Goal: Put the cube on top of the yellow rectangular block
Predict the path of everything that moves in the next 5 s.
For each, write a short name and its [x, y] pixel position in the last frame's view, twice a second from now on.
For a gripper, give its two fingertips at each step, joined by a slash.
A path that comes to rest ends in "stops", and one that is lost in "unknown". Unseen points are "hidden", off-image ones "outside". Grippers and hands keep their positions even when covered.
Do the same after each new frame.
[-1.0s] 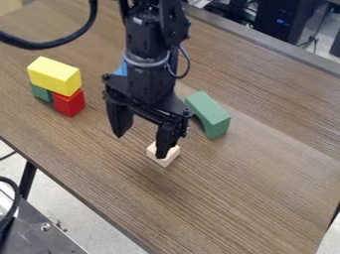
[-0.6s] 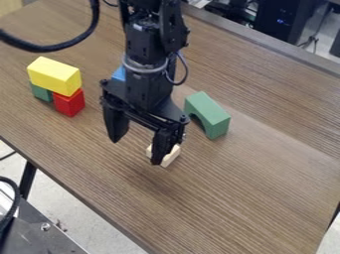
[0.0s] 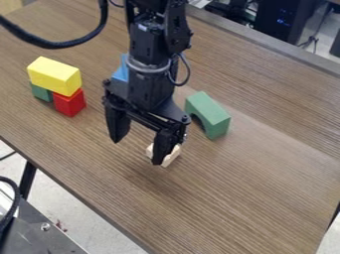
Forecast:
light wooden block: [163, 151] [163, 151] [163, 151] [163, 151] [163, 151] [163, 151] [163, 151] [163, 151] [155, 134] [134, 90] [114, 47]
black robot gripper: [116, 142]/[156, 164] [130, 146]/[170, 169] [151, 150]/[189, 174] [152, 149]/[191, 172] [143, 139]/[183, 161] [142, 138]/[181, 158] [146, 143]/[182, 161] [148, 146]/[178, 161] [140, 129]/[167, 141] [118, 86]/[149, 96] [97, 43]/[130, 50]

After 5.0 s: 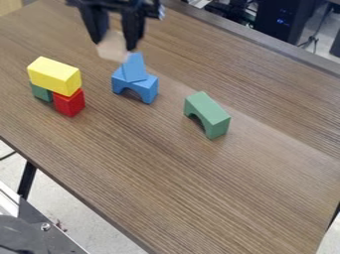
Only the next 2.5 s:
light wooden block: [114, 47] [90, 47] [65, 47] [63, 58] [59, 62] [57, 64]
black robot gripper: [97, 43]/[130, 50] [72, 45]/[105, 49] [48, 47]/[80, 48] [46, 58]/[78, 58] [43, 63]/[75, 61] [40, 66]/[72, 63]

